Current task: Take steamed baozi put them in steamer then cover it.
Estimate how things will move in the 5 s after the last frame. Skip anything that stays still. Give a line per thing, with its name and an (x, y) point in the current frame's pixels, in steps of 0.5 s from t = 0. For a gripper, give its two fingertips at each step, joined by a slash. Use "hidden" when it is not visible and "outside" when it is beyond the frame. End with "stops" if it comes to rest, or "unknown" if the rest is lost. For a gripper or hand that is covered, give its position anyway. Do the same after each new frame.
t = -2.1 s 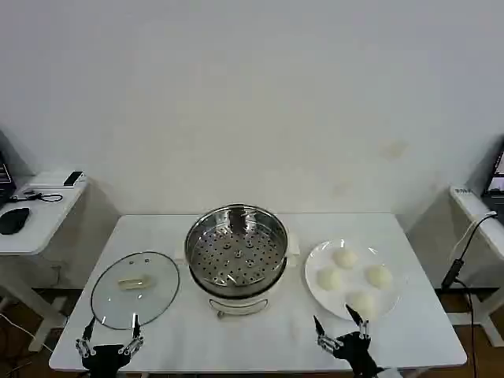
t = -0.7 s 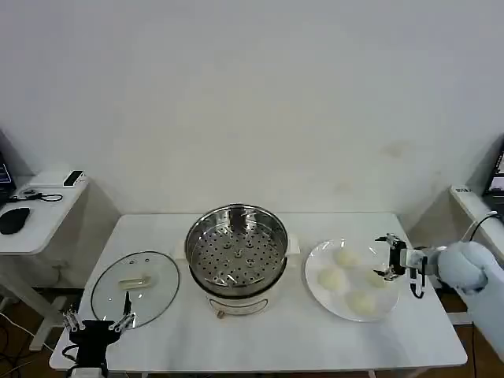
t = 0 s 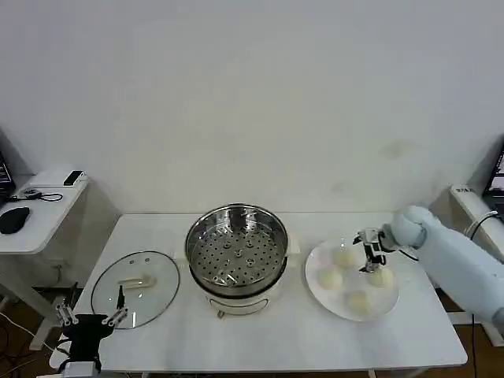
white baozi: (345, 258) (345, 258) (344, 257) (349, 251) (341, 214) (286, 189) (243, 213) (236, 226) stops
robot's left gripper: (86, 279)/(124, 282) (81, 280)/(120, 283) (81, 280)/(119, 283) (81, 282)/(120, 284) (83, 280)/(121, 283) (80, 278)/(119, 280) (77, 280)/(115, 282) (75, 281)/(113, 283) (72, 281)/(111, 283) (74, 277)/(113, 280) (73, 267)/(113, 270)
robot's right gripper: (355, 271)/(350, 249) (346, 268)/(341, 247) (346, 268)/(343, 252) (350, 262)/(345, 246) (339, 222)/(334, 205) (282, 204)/(273, 186) (248, 226)/(233, 212) (243, 237)/(227, 227) (246, 237)/(225, 226) (249, 221)/(227, 207) (300, 222)/(284, 200)

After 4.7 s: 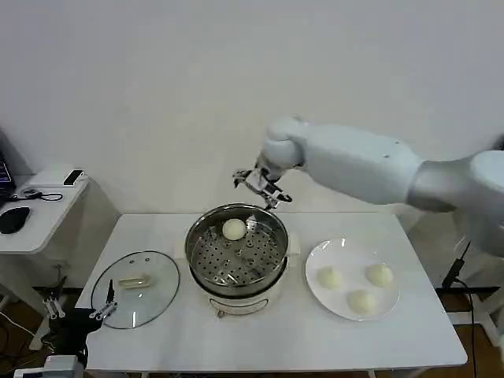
white baozi: (330, 278) (330, 278) (330, 278) (330, 278) (330, 278) (332, 270) (334, 257) (300, 249) (257, 241) (221, 238) (210, 252)
robot's left gripper: (74, 274)/(114, 277) (77, 263)/(116, 267) (80, 264)/(119, 268) (81, 266)/(119, 271) (77, 268)/(116, 272) (75, 268)/(114, 272) (75, 268)/(114, 272) (80, 262)/(119, 267) (73, 259)/(113, 263) (68, 257)/(108, 261) (67, 257)/(107, 260)
robot's right gripper: (262, 212)/(242, 195) (324, 239)/(311, 215) (344, 279)/(335, 254) (336, 291)/(329, 267) (332, 292)/(325, 269) (330, 288)/(325, 271) (334, 273)/(330, 256) (314, 229)/(310, 210) (253, 231)/(250, 211) (215, 254)/(213, 234) (208, 266)/(205, 240)

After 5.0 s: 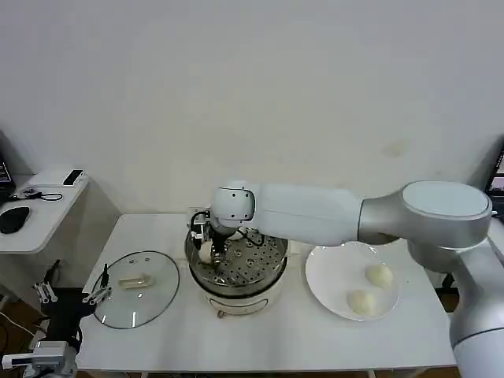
white baozi: (361, 302) (361, 302) (361, 302) (361, 302) (361, 302) (361, 302) (362, 302) (363, 302) (366, 285) (362, 261) (328, 217)
robot's left gripper: (67, 257)/(107, 260) (68, 256)/(109, 259) (77, 256)/(116, 260) (88, 259)/(126, 264) (89, 264)/(126, 269) (90, 265)/(127, 270) (88, 265)/(125, 270) (88, 265)/(125, 270) (87, 265)/(125, 270) (89, 262)/(127, 267) (85, 262)/(123, 267)
robot's right gripper: (208, 266)/(205, 240) (224, 247)/(220, 221) (290, 243)/(283, 217) (354, 277)/(344, 251) (372, 306)/(362, 279) (373, 319)/(364, 292) (368, 317)/(360, 292) (363, 314)/(358, 294) (367, 309)/(362, 291) (365, 273)/(362, 254) (327, 220)/(323, 200)

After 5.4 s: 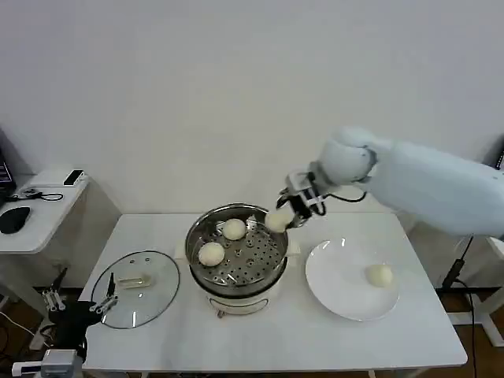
white baozi: (277, 220) (265, 237) (254, 254) (245, 268) stops
robot's left gripper: (75, 265)/(115, 269) (64, 269)/(105, 272) (60, 274)/(101, 276) (61, 273)/(102, 276) (63, 272)/(104, 275) (67, 269)/(107, 272) (80, 265)/(118, 269) (89, 266)/(126, 271) (92, 268)/(128, 274) (90, 269)/(127, 274) (88, 269)/(124, 275)
robot's right gripper: (280, 234)/(271, 215) (257, 259)/(243, 243) (251, 272)/(234, 260) (254, 278)/(234, 266) (258, 272)/(233, 257) (266, 240)/(245, 221) (327, 230)/(313, 206) (377, 254)/(369, 230) (391, 281)/(386, 256) (387, 288)/(384, 264) (378, 287)/(376, 266)

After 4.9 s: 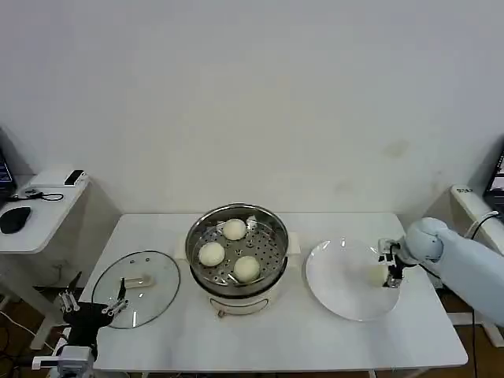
white baozi: (380, 276) (376, 273) (372, 250) (327, 214) (270, 213) (258, 230) (259, 234) (259, 237) stops
robot's left gripper: (89, 269)/(125, 274) (87, 269)/(124, 274) (88, 266)/(125, 272) (88, 265)/(125, 271) (83, 265)/(120, 270) (82, 265)/(119, 270) (81, 266)/(119, 271) (81, 266)/(118, 271) (86, 264)/(123, 269) (90, 266)/(125, 273) (95, 274)/(119, 289)
robot's right gripper: (379, 287)/(377, 265) (378, 285)/(376, 268) (375, 266)/(373, 248) (324, 221)/(322, 202) (265, 224)/(264, 204) (256, 244)/(256, 225) (256, 252)/(256, 227) (257, 242)/(257, 217) (252, 220)/(260, 193) (273, 197)/(296, 174) (363, 224)/(395, 215)

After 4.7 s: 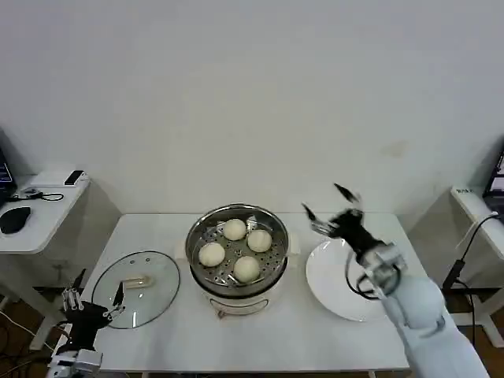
glass lid with cream handle: (135, 290) (135, 290) (135, 290) (135, 290) (135, 290) (132, 288) (119, 283) (102, 276) (103, 261) (152, 244) (186, 242)
robot's left gripper: (94, 268)/(126, 279) (104, 277)/(119, 294) (130, 277)/(134, 295) (139, 267)/(141, 284) (138, 267)/(138, 272) (135, 269)/(135, 269) (131, 264)/(131, 264) (104, 253)/(104, 253) (103, 235)/(103, 235) (153, 219)/(153, 219) (196, 209)/(196, 209)
robot's right gripper: (307, 199)/(334, 182) (373, 238)/(405, 232) (392, 251)/(426, 248) (400, 263)/(434, 261) (398, 268)/(433, 266) (393, 269)/(428, 267) (389, 269)/(423, 266) (382, 270)/(414, 266) (379, 274)/(412, 269) (371, 280)/(403, 274) (356, 282)/(387, 275)

